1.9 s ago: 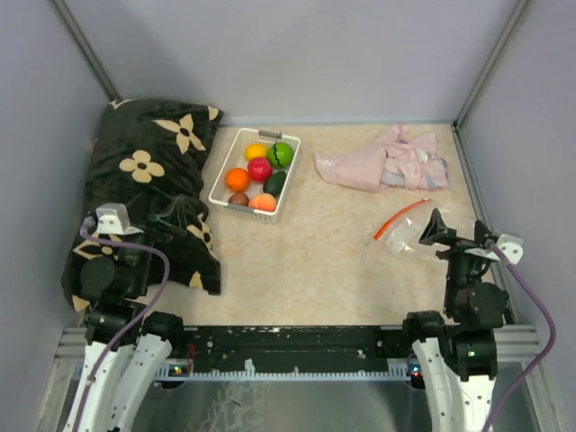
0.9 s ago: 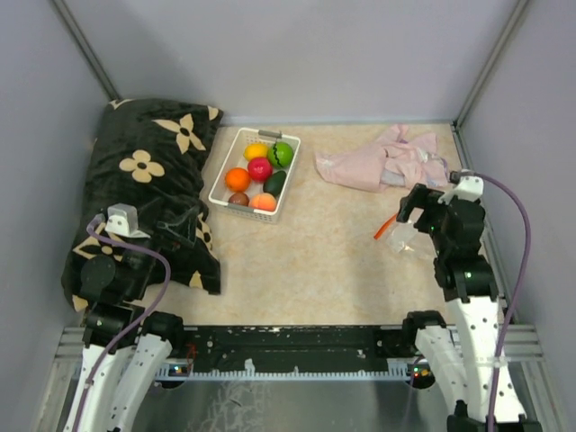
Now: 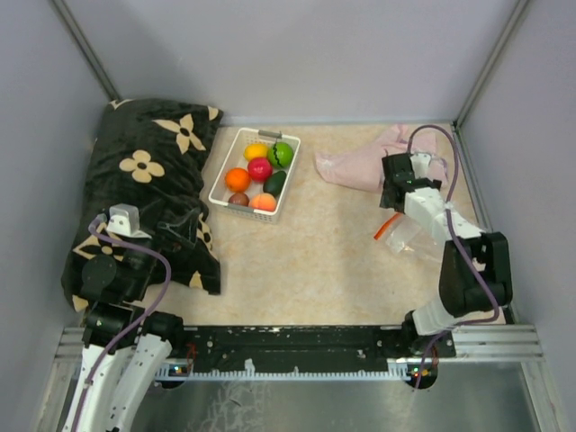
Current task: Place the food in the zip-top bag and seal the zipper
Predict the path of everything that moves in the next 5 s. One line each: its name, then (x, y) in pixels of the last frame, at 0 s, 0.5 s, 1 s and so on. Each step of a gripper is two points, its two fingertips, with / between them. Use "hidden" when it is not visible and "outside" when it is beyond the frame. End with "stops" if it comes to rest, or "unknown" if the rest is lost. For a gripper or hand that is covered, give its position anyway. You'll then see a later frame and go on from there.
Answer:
clear zip-top bag with orange zipper: (421, 231) (423, 229) (417, 225) (402, 220) (379, 217) (366, 216) (363, 215) (359, 214) (355, 217) (353, 221) (349, 222)
robot's left gripper: (166, 201)/(197, 207) (167, 201)/(198, 208) (178, 201)/(207, 208) (216, 210)/(237, 218) (253, 223)/(268, 228) (293, 237)/(308, 244) (316, 227)/(334, 234) (323, 230)/(342, 236) (316, 227)/(332, 232) (320, 229)/(320, 229) (321, 228)/(321, 228)
robot's right gripper: (396, 205)/(427, 212) (401, 218)/(421, 220) (408, 215)/(409, 216) (377, 205)/(378, 205) (349, 214)/(350, 214) (343, 212)/(344, 212) (338, 211)/(339, 211) (334, 212)/(336, 212) (334, 215)/(336, 215) (338, 217)/(340, 217) (328, 219)/(336, 220)

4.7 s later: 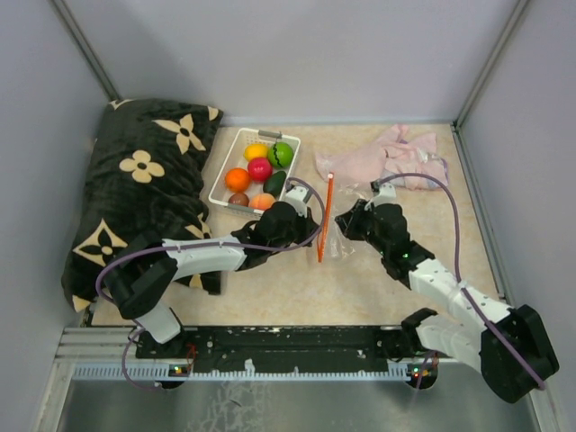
robot's left gripper: (321, 228)/(321, 228) (322, 229)/(322, 229) (324, 232)/(324, 232) (323, 236)/(323, 236) (315, 239)/(323, 242) (320, 240)/(331, 244) (323, 237)/(335, 240) (318, 237)/(328, 239) (313, 236)/(318, 237) (317, 233)/(317, 233) (312, 224)/(312, 224)
robot's right gripper: (337, 217)/(338, 218) (321, 216)/(333, 217) (324, 218)/(343, 219) (332, 220)/(335, 220) (331, 220)/(331, 220) (328, 218)/(329, 218) (326, 219)/(328, 219) (324, 220)/(326, 221) (326, 223)/(328, 223) (323, 225)/(325, 225) (326, 216)/(331, 216)

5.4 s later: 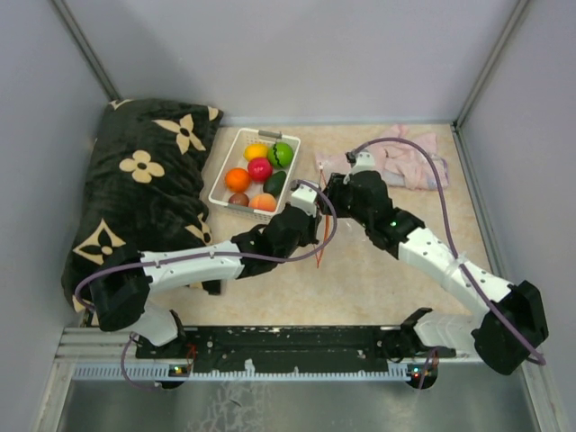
clear zip-top bag with orange zipper: (341, 216) (336, 216) (334, 217) (331, 217) (330, 217) (330, 216) (330, 209) (340, 206) (360, 207) (369, 209) (370, 209)
robot's left gripper: (320, 216)/(320, 216) (313, 213)/(313, 213) (313, 213)/(313, 213) (317, 212)/(317, 212) (302, 208)/(302, 208) (307, 217)/(307, 217) (301, 213)/(301, 213) (314, 208)/(319, 209) (290, 201)/(304, 203) (261, 199)/(280, 199) (245, 190)/(271, 190)
robot's right gripper: (317, 198)/(327, 198) (334, 206)/(345, 206) (335, 201)/(345, 202) (325, 216)/(338, 216) (351, 213)/(358, 213) (349, 209)/(352, 208) (362, 196)/(363, 196) (366, 192)/(366, 192) (372, 192)/(373, 192) (378, 194)/(378, 194) (379, 195)/(380, 195)

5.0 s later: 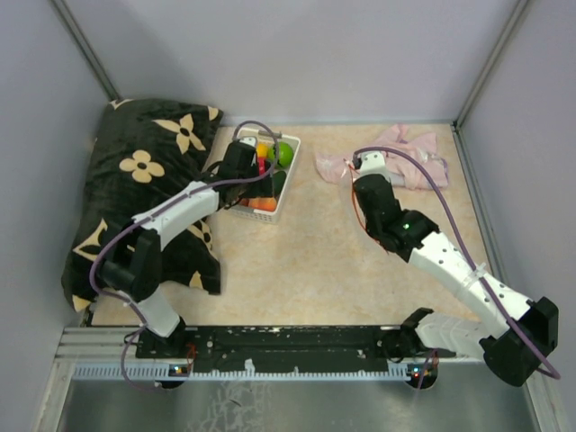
clear zip-top bag with orange zipper: (370, 209) (370, 209) (369, 209) (367, 211) (343, 218) (327, 219) (325, 222) stops
peach: (263, 203) (263, 203) (261, 200) (259, 195) (264, 192) (284, 200) (297, 205) (300, 216) (299, 220) (296, 218) (299, 222)
robot's left gripper: (245, 190)/(271, 189) (250, 201)/(276, 204) (251, 208)/(275, 211) (249, 195)/(274, 196) (257, 194)/(279, 195) (284, 203)/(301, 204) (301, 207)/(316, 209) (300, 208)/(317, 218) (297, 216)/(313, 230) (300, 207)/(315, 229) (304, 209)/(316, 236)
robot's right gripper: (379, 195)/(380, 195) (379, 195)/(380, 195) (379, 196)/(379, 196) (376, 197)/(377, 197) (350, 207)/(351, 207) (328, 210)/(328, 210) (323, 212)/(323, 212) (318, 214)/(318, 214) (314, 207)/(314, 207) (309, 211)/(309, 211) (307, 215)/(308, 214)

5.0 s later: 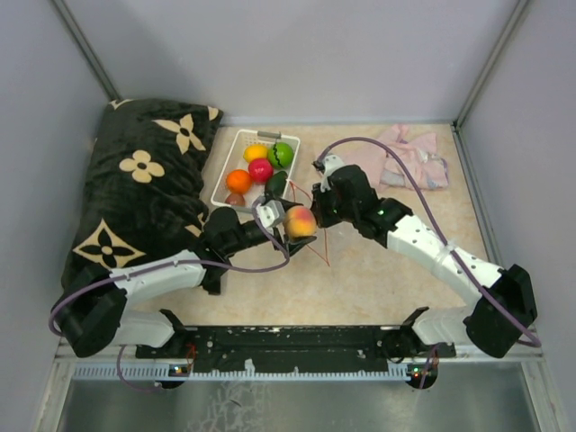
clear zip-top bag with orange zipper: (324, 223) (325, 226) (323, 227) (321, 226) (318, 228) (318, 227) (320, 223) (316, 209) (324, 199) (328, 211) (335, 217)
peach: (300, 222) (299, 223) (296, 230) (297, 231) (306, 236) (316, 238) (314, 231) (303, 214) (318, 208) (327, 222) (332, 224)
robot's left gripper: (305, 208)/(316, 236) (298, 211)/(312, 236) (296, 216)/(310, 240) (297, 212)/(312, 235) (294, 207)/(311, 232) (277, 211)/(299, 227) (287, 229)/(299, 232) (298, 202)/(298, 202) (304, 189)/(304, 189) (301, 211)/(301, 211) (303, 206)/(310, 210)
robot's right gripper: (308, 215)/(308, 215) (309, 217)/(310, 217) (302, 220)/(302, 219) (296, 217)/(296, 217) (301, 221)/(301, 221) (309, 212)/(310, 212) (310, 215)/(311, 215) (330, 208)/(332, 208) (354, 187)/(354, 187) (360, 198)/(360, 197) (350, 200)/(350, 200)

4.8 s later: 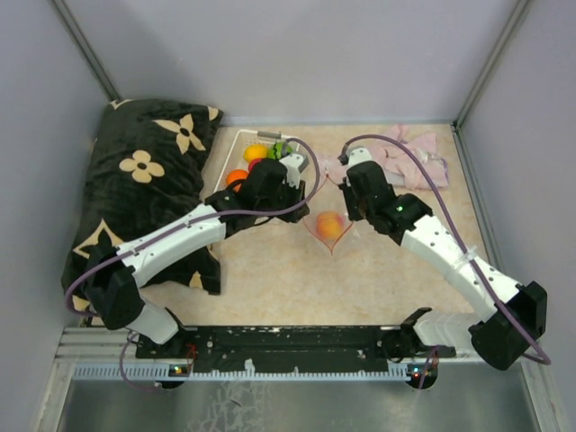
clear zip-top bag with orange zipper: (329, 217) (345, 218) (346, 218) (347, 218) (347, 218) (347, 218) (347, 219) (347, 219) (347, 220) (345, 218) (339, 222)
peach: (329, 225) (338, 223) (338, 224) (338, 224) (339, 224) (339, 224) (340, 225) (341, 225) (341, 225) (339, 225) (332, 229)
robot's left gripper: (305, 210)/(309, 211) (286, 197)/(303, 204) (238, 186)/(263, 189) (221, 188)/(246, 191) (226, 193)/(247, 196) (227, 207)/(245, 210) (230, 204)/(248, 205) (238, 193)/(255, 193) (243, 193)/(259, 193) (252, 178)/(268, 181) (282, 188)/(297, 200)
robot's right gripper: (352, 203)/(353, 203) (349, 199)/(349, 199) (350, 201)/(351, 201) (349, 202)/(349, 202) (349, 202)/(349, 202) (349, 202)/(349, 202) (348, 204)/(348, 204) (347, 204)/(347, 204) (347, 204)/(347, 204) (346, 202)/(346, 202) (339, 200)/(339, 200)

